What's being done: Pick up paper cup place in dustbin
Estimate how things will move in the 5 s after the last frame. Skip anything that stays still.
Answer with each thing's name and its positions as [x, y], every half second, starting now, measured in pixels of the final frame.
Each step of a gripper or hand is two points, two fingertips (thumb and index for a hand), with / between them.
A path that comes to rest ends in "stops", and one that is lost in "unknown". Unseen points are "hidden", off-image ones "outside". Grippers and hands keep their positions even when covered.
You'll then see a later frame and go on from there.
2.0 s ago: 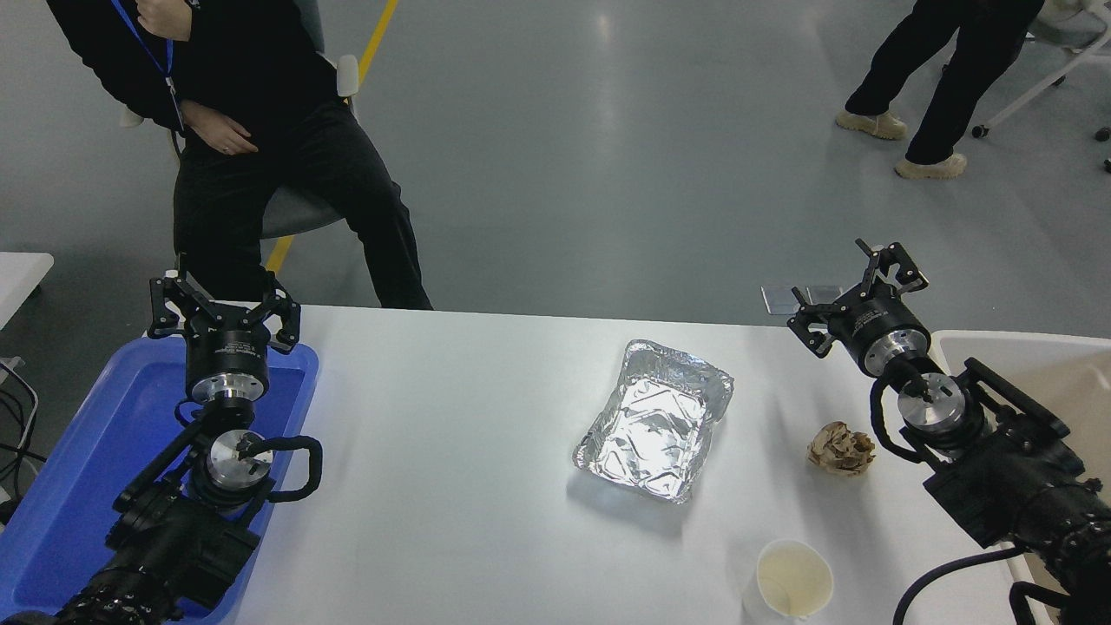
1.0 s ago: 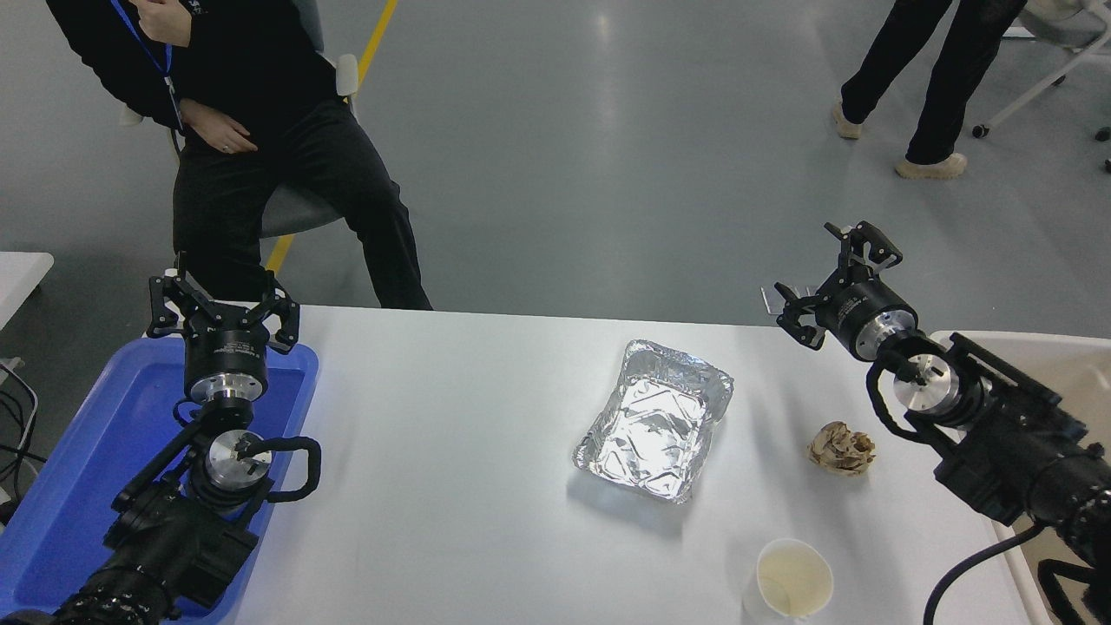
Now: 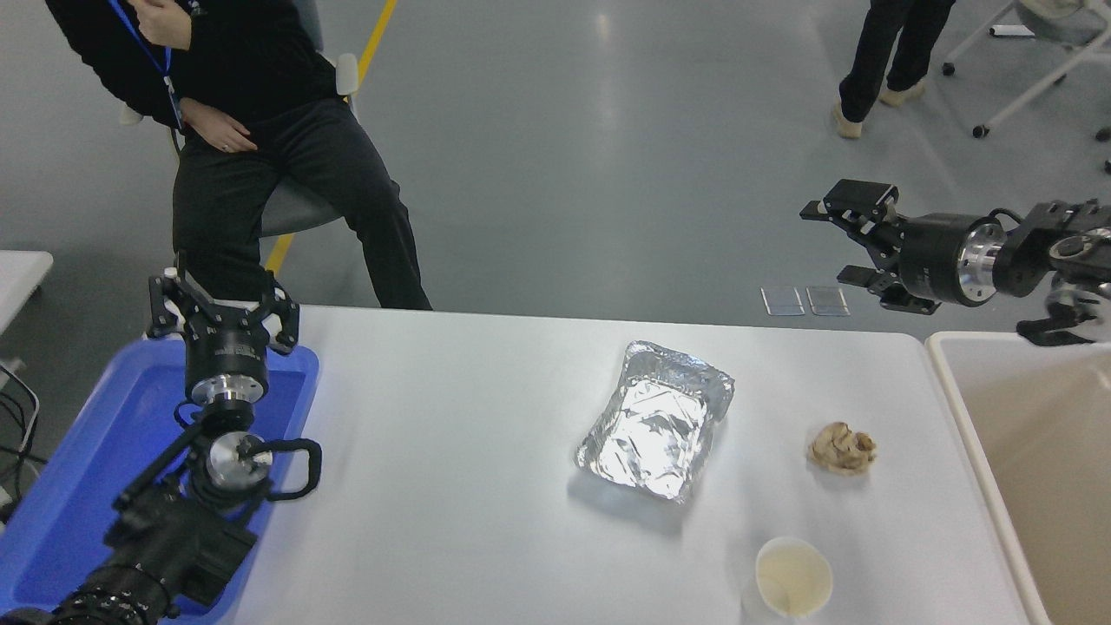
white paper cup: [790, 583] [790, 583] [790, 583] [790, 583] [790, 583] [790, 583] [790, 583] [789, 584] [783, 587] [790, 578] [863, 475]
human hand on the left: [148, 2]/[128, 0] [148, 2]/[129, 0] [149, 2]/[130, 0] [149, 2]/[130, 0] [149, 2]/[130, 0] [149, 2]/[130, 0] [149, 2]/[130, 0] [149, 2]/[130, 0] [149, 2]/[130, 0] [143, 15]/[124, 11] [150, 57]/[135, 67]
robot's right gripper: [807, 213]/[844, 270] [817, 294]/[890, 318] [837, 382]/[923, 382] [828, 475]/[918, 480] [802, 517]/[886, 525] [779, 553]/[858, 561] [765, 580]/[839, 588] [772, 590]/[828, 594] [802, 591]/[802, 591] [812, 582]/[812, 582] [884, 480]/[884, 480]

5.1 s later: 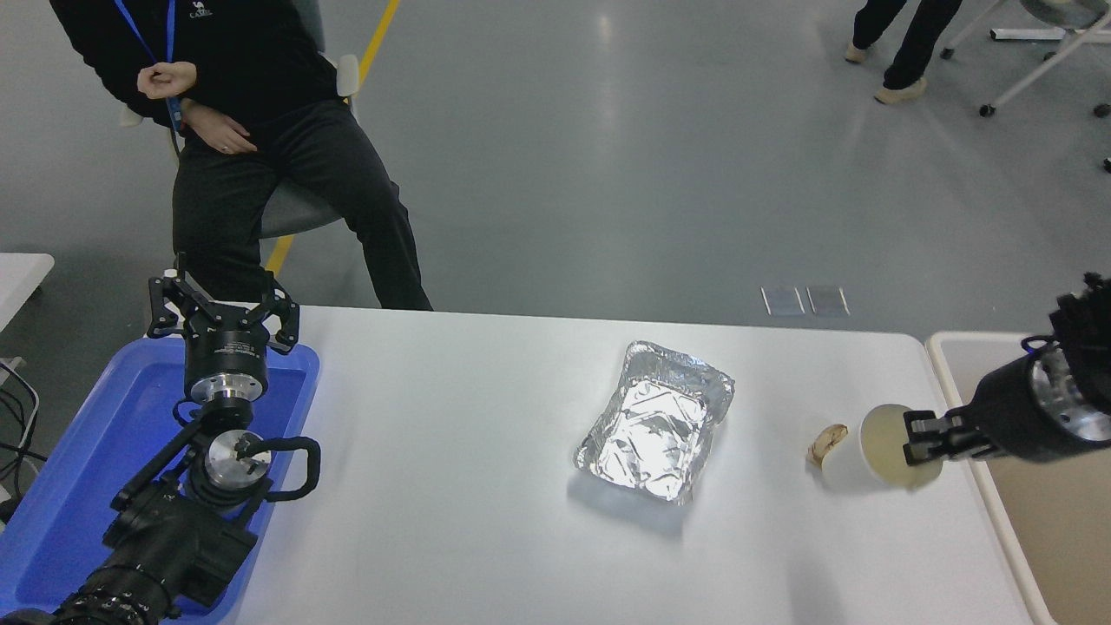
white paper cup: [880, 451] [925, 376] [983, 229] [1088, 154] hidden [1109, 427] [1053, 481] hidden hidden hidden hidden
human hand on the left: [153, 66]/[139, 80] [153, 66]/[139, 80] [147, 60]/[139, 74] [138, 48]/[134, 65] [182, 0]/[174, 5] outside outside outside outside outside outside
human hand on the right: [248, 134]/[257, 149] [248, 134]/[257, 149] [248, 134]/[257, 149] [248, 134]/[257, 149] [252, 141]/[260, 158] [289, 178]/[288, 196] [304, 198]/[298, 214] stops
robot's right gripper: [902, 456]/[902, 456] [960, 370]/[960, 370] [1026, 235]/[1026, 235] outside outside outside outside outside/[1108, 529] [1101, 339]/[1099, 408] [1014, 211]/[1034, 278] [899, 225]/[947, 278]

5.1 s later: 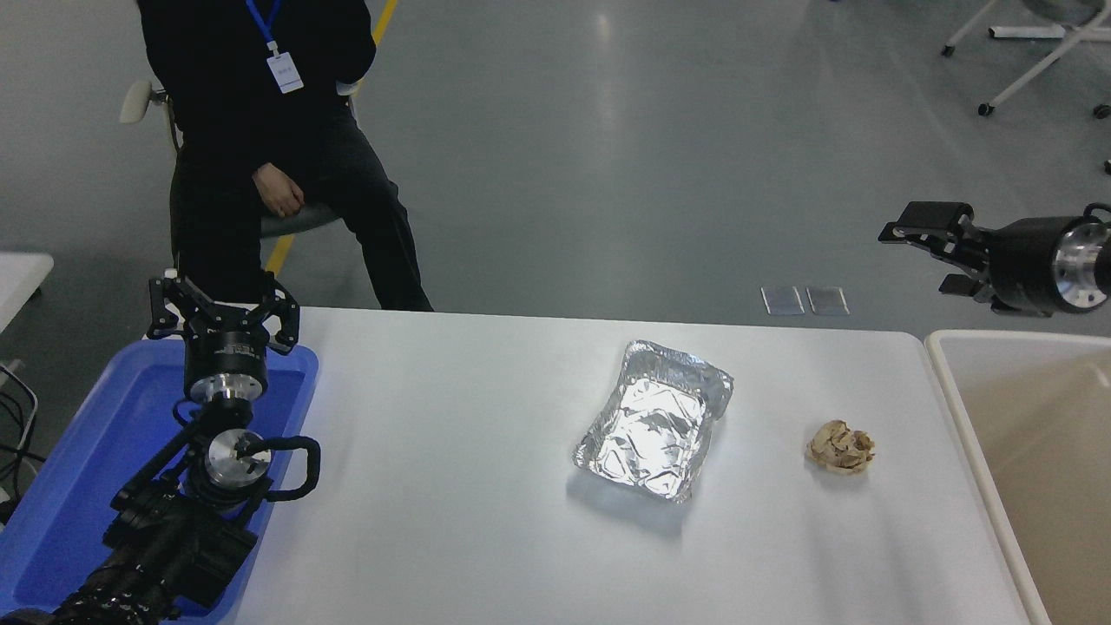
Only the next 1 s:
robot's right gripper: [886, 230]/[941, 278] [806, 281]/[885, 293] [751, 361]/[836, 348]

